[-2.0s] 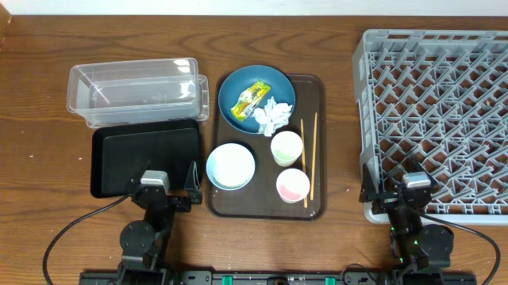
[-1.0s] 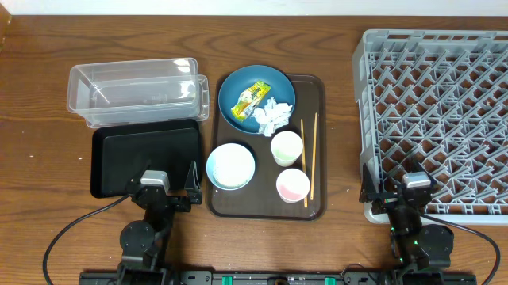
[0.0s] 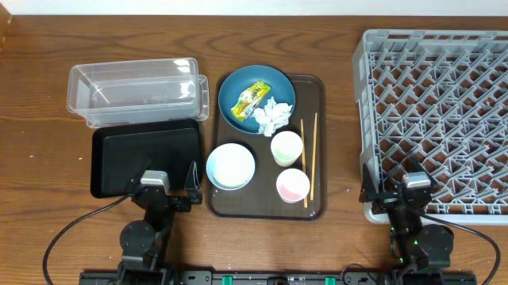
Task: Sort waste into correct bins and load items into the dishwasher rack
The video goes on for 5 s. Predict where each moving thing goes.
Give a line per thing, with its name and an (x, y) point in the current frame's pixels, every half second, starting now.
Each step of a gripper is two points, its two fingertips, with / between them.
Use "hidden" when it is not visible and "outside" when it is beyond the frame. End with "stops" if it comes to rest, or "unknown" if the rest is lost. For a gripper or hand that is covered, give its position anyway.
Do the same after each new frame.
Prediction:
yellow snack wrapper: (250, 100) (250, 100) (250, 100) (250, 100) (250, 100) (250, 100) (251, 100) (248, 97) hidden (177, 86) (179, 84)
robot's left gripper: (152, 161)/(194, 164) (153, 161)/(194, 164) (152, 153)/(194, 154) (161, 155)/(203, 154) (188, 100)/(226, 102) (234, 93)/(263, 106) (236, 99)/(262, 111) (246, 106)/(247, 106) (199, 71)/(200, 71) (169, 73)/(189, 75) (227, 94)/(250, 98)
robot's right gripper: (364, 165)/(408, 159) (364, 165)/(408, 159) (367, 163)/(411, 158) (366, 151)/(409, 150) (364, 152)/(406, 152) stops

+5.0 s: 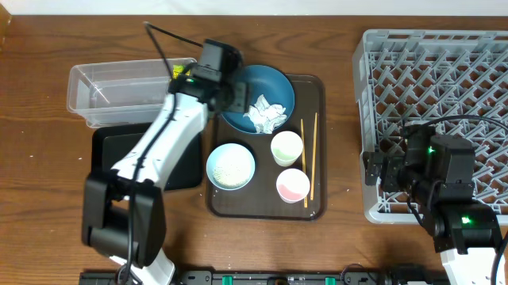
crumpled white napkin: (265, 115) (267, 116) (254, 109) (197, 78) (154, 94) (148, 96) stops
pale pink cup: (293, 185) (293, 185) (293, 185) (293, 185) (293, 185) (293, 185) (293, 185) (293, 186) (294, 181) (287, 138) (291, 121)
robot's left gripper: (227, 94)/(250, 98) (243, 118)/(266, 122) (248, 114)/(249, 115) (169, 68)/(170, 68) (139, 76)/(161, 69) (196, 124)/(229, 123) (249, 168)/(278, 173) (271, 186)/(292, 190) (282, 191)/(283, 191) (267, 124)/(268, 124) (282, 125)/(282, 125)
robot's right gripper: (364, 155)/(406, 155) (364, 155)/(406, 155) (364, 155)/(406, 155) (364, 155)/(406, 155) (364, 155)/(406, 155) (364, 155)/(406, 155) (364, 156)/(406, 156) (363, 158)/(405, 158) (364, 158)/(406, 159) (347, 145)/(383, 140) (322, 150)/(334, 123)

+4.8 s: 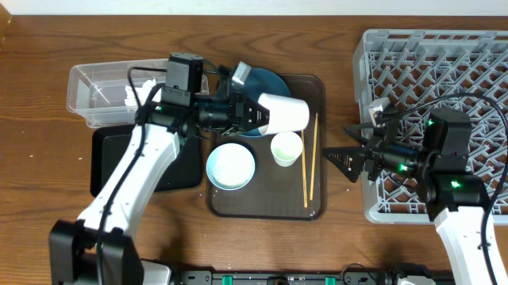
pale pink cup: (283, 114) (302, 132) (308, 137) (307, 134) (344, 121) (464, 117) hidden (498, 173) (501, 176) hidden hidden
robot's left gripper: (276, 119)/(277, 119) (295, 137)/(295, 136) (301, 141)/(301, 141) (296, 139)/(303, 137) (218, 139)/(236, 133) (173, 137)/(195, 131) (171, 137)/(193, 131) (171, 138)/(193, 132) (170, 139)/(194, 132) (221, 129)/(245, 131) (260, 143)/(280, 148)
robot's right gripper: (323, 151)/(341, 130) (320, 152)/(328, 121) (309, 155)/(312, 129) (309, 150)/(312, 132) (337, 137)/(355, 133) (472, 122)/(500, 134) outside (501, 150)/outside (497, 106)/outside (402, 101)/(441, 116) (381, 110)/(423, 118)

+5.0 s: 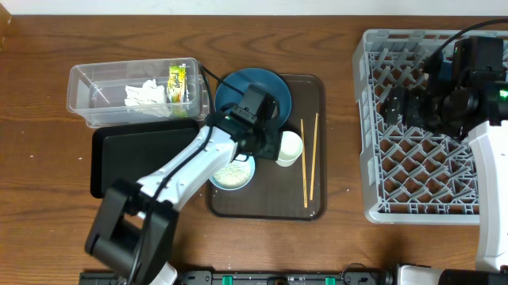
pale green cup: (287, 148) (286, 153) (284, 129) (286, 109) (286, 109) (291, 109) (401, 101) (483, 151) (470, 163) (462, 170) (463, 169)
robot's left gripper: (260, 143)/(280, 148) (274, 150)/(274, 150) (261, 110)/(262, 110) (275, 112)/(275, 111) (275, 112)/(276, 112) (268, 118)/(274, 113) (202, 148)/(220, 146) (175, 141)/(196, 139) (174, 141)/(194, 139) (172, 141)/(196, 139) (170, 146)/(197, 144)
robot's right gripper: (381, 110)/(423, 118) (385, 112)/(428, 119) (347, 113)/(376, 107) (292, 128)/(300, 102) (286, 127)/(291, 106) (296, 124)/(307, 111) (406, 116)/(431, 120) (474, 151)/(500, 165) (461, 160)/(491, 178) (450, 155)/(483, 178) (381, 115)/(414, 121)

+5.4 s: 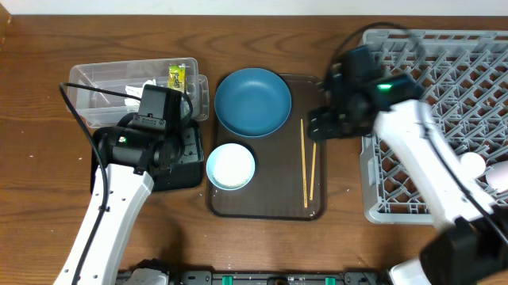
wooden chopstick: (304, 163) (304, 163) (303, 164) (302, 165) (352, 142) (382, 144) (381, 151) stops
wooden chopstick: (314, 157) (314, 157) (314, 157) (314, 157) (314, 157) (314, 157) (314, 157) (314, 157) (314, 157) (329, 140) (350, 117)
robot's right gripper: (308, 134)/(337, 130) (291, 165)/(310, 162) (299, 166)/(303, 165) (301, 166)/(301, 166) (358, 128)/(358, 128) (388, 142)/(388, 142) (377, 139)/(392, 139) (314, 134)/(333, 130) (301, 163)/(318, 160) (311, 165)/(311, 165) (322, 139)/(322, 139)

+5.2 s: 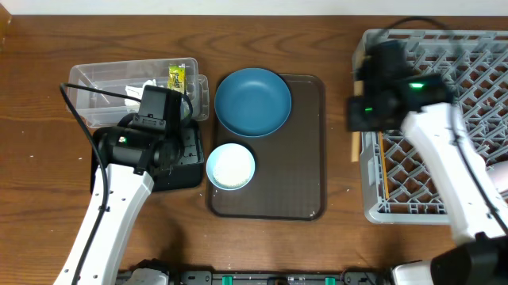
wooden chopstick: (358, 108) (385, 129) (383, 150) (382, 154) hidden (382, 154) stops
dark blue plate: (253, 102) (253, 102) (253, 102) (253, 102) (253, 102) (268, 112) (376, 47) hidden hidden hidden hidden
light blue bowl of rice: (230, 166) (230, 166) (230, 166) (230, 166) (230, 166) (229, 178) stops
robot's right gripper: (360, 120)/(360, 120) (389, 133)/(389, 133) (374, 132)/(387, 133) (304, 81)/(326, 77) (280, 108)/(293, 107) (309, 103)/(309, 103) (443, 43)/(443, 43) outside outside outside outside

